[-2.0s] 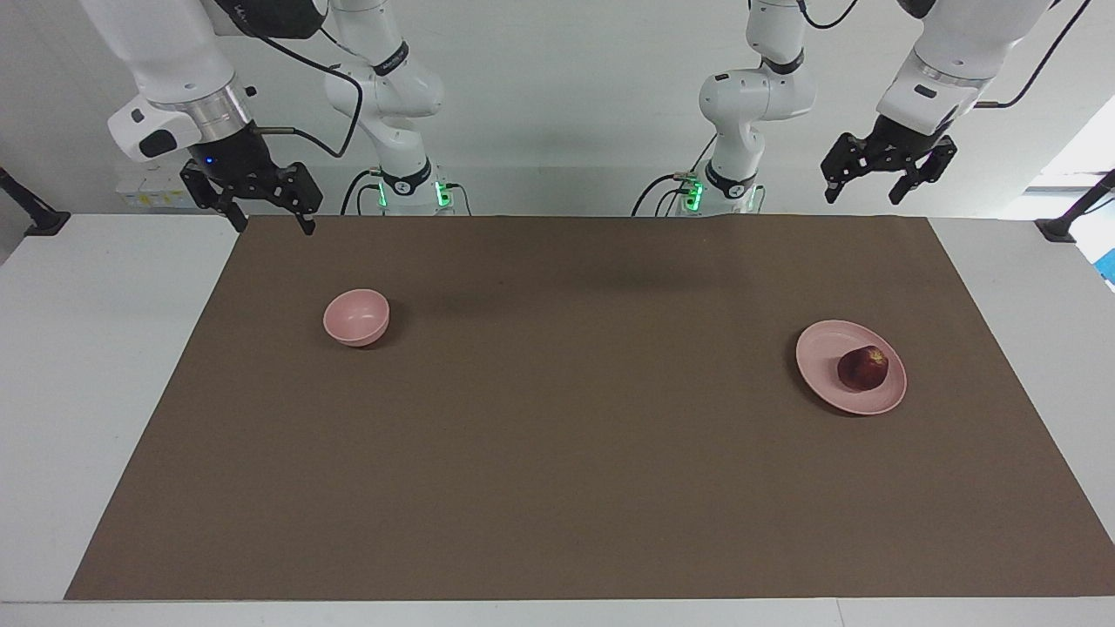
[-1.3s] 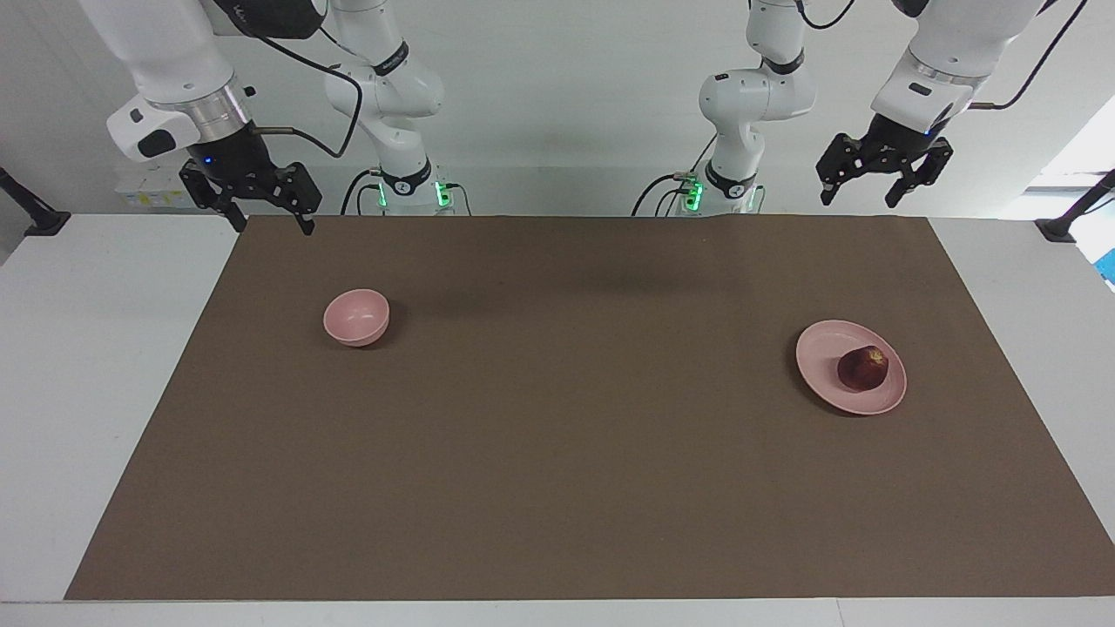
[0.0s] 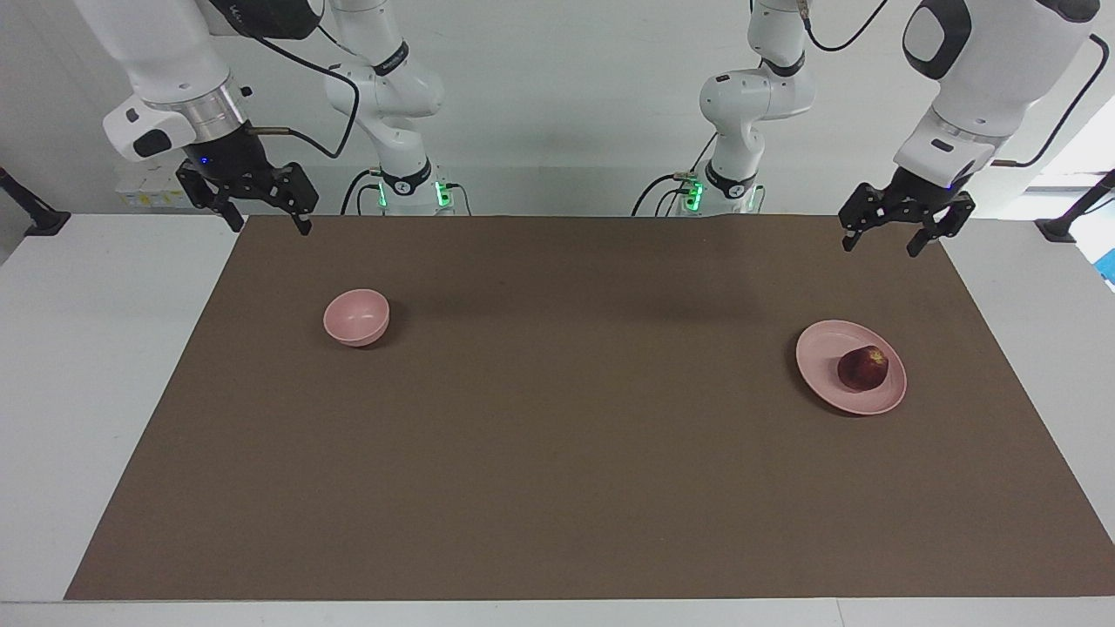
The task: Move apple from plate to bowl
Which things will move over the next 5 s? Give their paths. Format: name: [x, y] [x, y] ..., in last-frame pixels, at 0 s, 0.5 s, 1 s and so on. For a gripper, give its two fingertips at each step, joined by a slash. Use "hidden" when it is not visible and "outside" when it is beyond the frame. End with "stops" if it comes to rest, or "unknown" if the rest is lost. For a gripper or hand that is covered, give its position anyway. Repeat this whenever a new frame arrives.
dark red apple: [862, 367] [862, 367] [862, 367] [862, 367] [862, 367] [860, 367] [860, 367] [861, 363] [812, 321] [740, 291] [696, 265]
robot's left gripper: [867, 273]/[927, 280] [878, 320]/[936, 329] [852, 354]/[903, 364] [856, 359]/[907, 368] [844, 361]/[893, 370] [839, 361]/[886, 370] [842, 365]/[876, 371] [847, 359]/[884, 367] [796, 313]/[829, 326] [725, 279]/[753, 295] [668, 242]/[695, 259]
robot's right gripper: [241, 227]/[304, 230] [241, 227]/[304, 230] [241, 227]/[304, 230] [241, 227]/[304, 230] [241, 227]/[304, 230] [241, 227]/[304, 230] [241, 227]/[304, 230] [242, 227]/[305, 230] [276, 225]/[335, 225] [372, 259]/[419, 263] [493, 291]/[523, 311]

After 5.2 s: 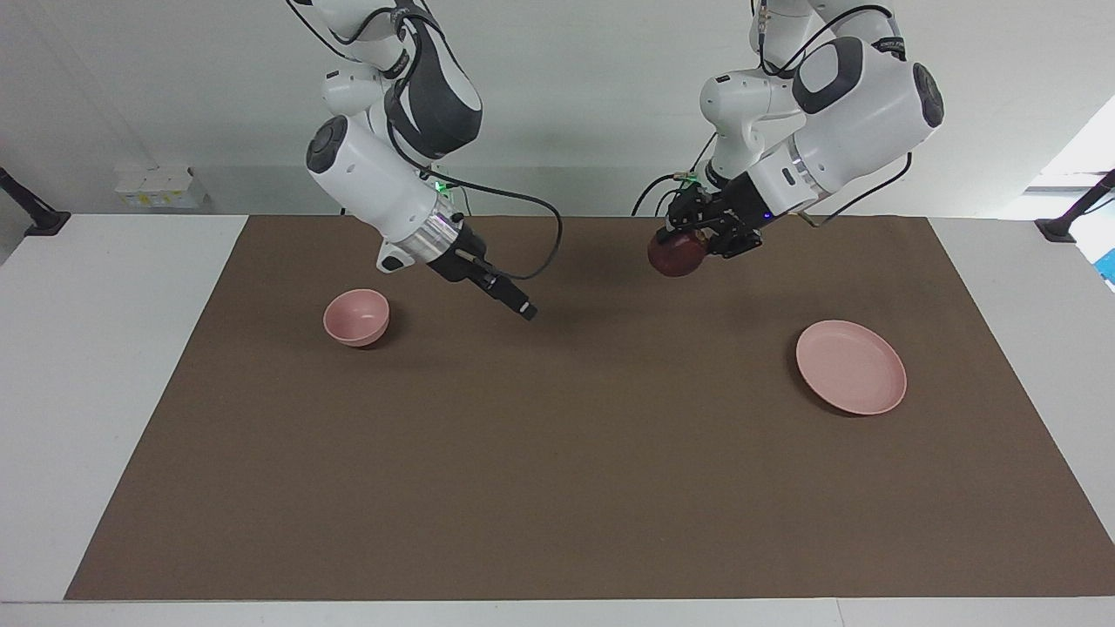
dark red apple: [676, 253] [632, 263] [614, 268] [611, 269] [607, 274] [573, 288] [470, 302] [373, 314] [361, 306] [361, 314] [361, 319]
robot's left gripper: [646, 238]/[674, 256] [616, 252]/[644, 269] [598, 257]/[626, 273] [594, 260]/[622, 275] [593, 251]/[630, 269] [654, 248]/[702, 261] [760, 258]/[818, 261] [845, 219]/[908, 224] [841, 210]/[904, 215] stops
robot's right gripper: [530, 290]/[552, 317] [569, 274]/[583, 309] [588, 261]/[602, 298] [602, 259]/[613, 289] [602, 260]/[614, 288] [561, 284]/[571, 312] [482, 307]/[496, 333] [358, 310]/[376, 334] [341, 299]/[361, 318] [332, 303]/[358, 327] [278, 288]/[324, 300]

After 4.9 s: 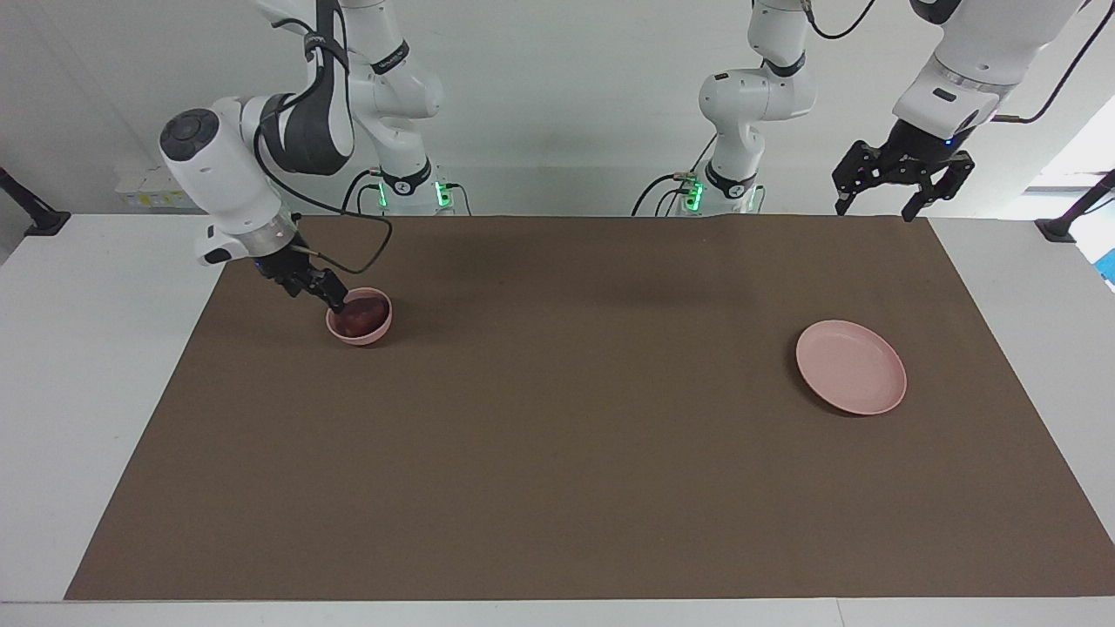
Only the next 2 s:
robot's right gripper: [298, 293]/[339, 309] [243, 262]/[300, 270] [232, 228]/[297, 232] [241, 233]/[305, 236] [248, 230]/[312, 232]

